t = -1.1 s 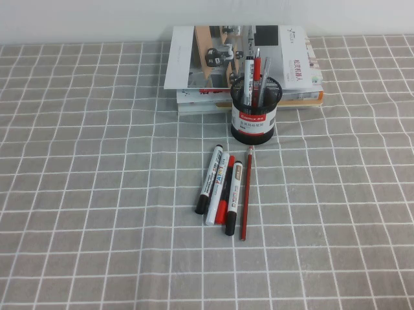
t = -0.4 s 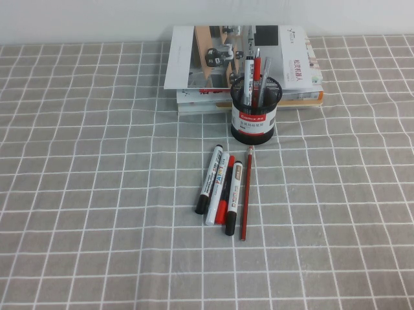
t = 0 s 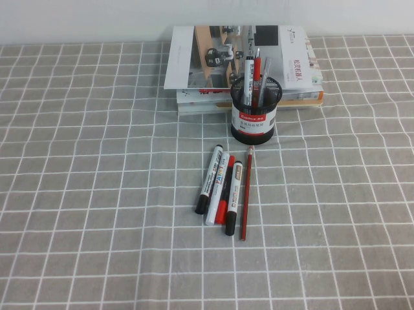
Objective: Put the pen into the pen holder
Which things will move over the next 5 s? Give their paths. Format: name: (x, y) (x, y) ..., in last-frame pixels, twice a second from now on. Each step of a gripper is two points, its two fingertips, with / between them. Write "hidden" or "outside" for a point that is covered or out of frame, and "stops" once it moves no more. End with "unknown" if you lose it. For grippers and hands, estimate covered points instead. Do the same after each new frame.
white marker with black cap: (234, 198) (234, 198) (234, 198) (234, 198) (234, 198) (234, 198) (234, 198) (234, 198) (240, 197) (245, 172) (256, 110)
white marker with black cap: (209, 180) (209, 180) (209, 180) (209, 180) (209, 180) (209, 180) (209, 180) (209, 180) (198, 180) (192, 180) (192, 180)
white paint marker: (217, 189) (217, 189) (217, 189) (217, 189) (217, 189) (217, 189) (217, 189) (217, 189) (207, 188) (201, 187) (201, 187)
red and black pen: (226, 190) (226, 190) (226, 190) (226, 190) (226, 190) (226, 190) (226, 190) (226, 190) (216, 189) (211, 189) (211, 189)
robot's right gripper: outside outside outside outside outside (338, 178)/(338, 178) (259, 163)/(259, 163) (233, 194)/(248, 189) (234, 195)/(241, 193) (235, 158)/(241, 157) (259, 104)/(265, 104)

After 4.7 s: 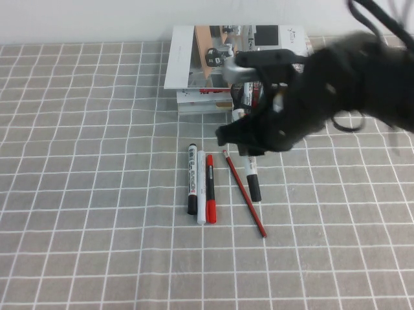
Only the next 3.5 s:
white marker with black cap: (247, 156) (262, 80) (270, 48) (268, 66) (266, 85) (265, 92) stops
robot's right gripper: (243, 145)/(249, 145) (263, 58)/(269, 57) (268, 57)/(274, 56) (275, 55)/(282, 53) (392, 36)/(392, 36) outside outside outside

